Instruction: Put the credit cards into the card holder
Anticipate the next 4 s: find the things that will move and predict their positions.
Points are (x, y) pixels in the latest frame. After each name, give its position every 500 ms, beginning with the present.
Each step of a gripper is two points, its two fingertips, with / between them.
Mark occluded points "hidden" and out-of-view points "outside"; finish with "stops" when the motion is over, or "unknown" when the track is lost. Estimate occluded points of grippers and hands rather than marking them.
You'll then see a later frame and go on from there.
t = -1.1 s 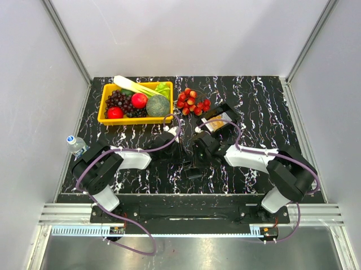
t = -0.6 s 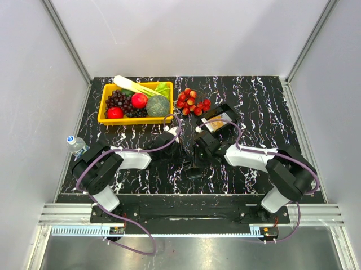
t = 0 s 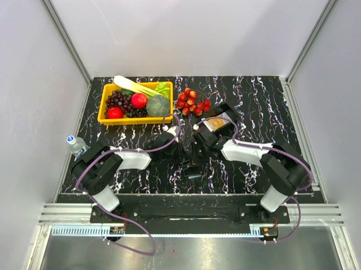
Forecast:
left gripper: (183, 163)/(188, 159) (178, 165)/(182, 162) (180, 166)/(184, 163) (183, 166)/(186, 163) (181, 163)/(185, 158) (180, 162)/(185, 156) (182, 164)/(188, 159) (174, 156)/(180, 150) (164, 148)/(168, 140)
right gripper: (194, 164)/(192, 159) (193, 163)/(190, 159) (194, 163)/(191, 159) (194, 163)/(191, 159) (199, 162)/(196, 157) (204, 164)/(200, 157) (199, 168)/(196, 160) (217, 159)/(214, 152) (248, 146)/(244, 138)

